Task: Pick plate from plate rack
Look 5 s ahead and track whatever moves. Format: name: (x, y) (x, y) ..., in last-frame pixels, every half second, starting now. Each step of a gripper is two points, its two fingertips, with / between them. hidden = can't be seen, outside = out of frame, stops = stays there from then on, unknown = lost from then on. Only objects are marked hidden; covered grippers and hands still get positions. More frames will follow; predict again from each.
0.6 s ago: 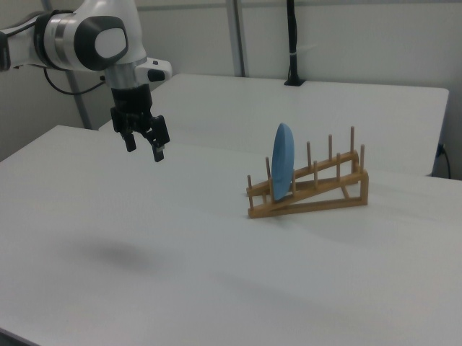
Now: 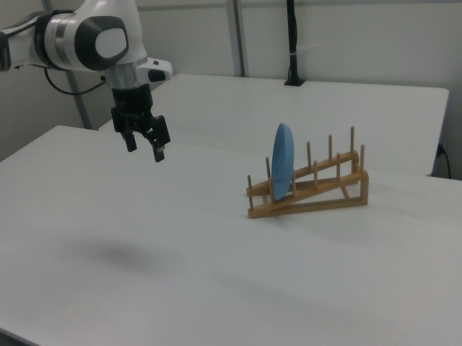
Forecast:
blue plate: (282, 161) (282, 161) (282, 161) (282, 161) (282, 161) (283, 161) (284, 161) (284, 158) (266, 148) (225, 133) (182, 132)
gripper: (161, 161)/(135, 152) (161, 160)/(135, 152) (167, 161)/(139, 155) (234, 128)/(208, 131) (286, 125)/(264, 132) (292, 135)/(275, 142) (294, 132)/(287, 136) (295, 134)/(293, 136) (294, 117)/(292, 118) (283, 79)/(281, 80) (201, 129)/(199, 128)

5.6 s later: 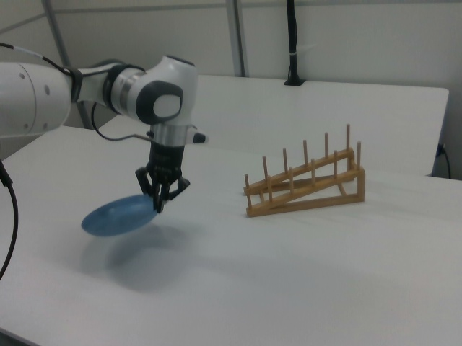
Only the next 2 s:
blue plate: (121, 215) (126, 227) (132, 239) (134, 244) (134, 244)
gripper: (161, 211)/(158, 210) (164, 238)/(162, 238) (183, 250)/(168, 247) (196, 203)/(165, 199) (178, 162)/(147, 159)

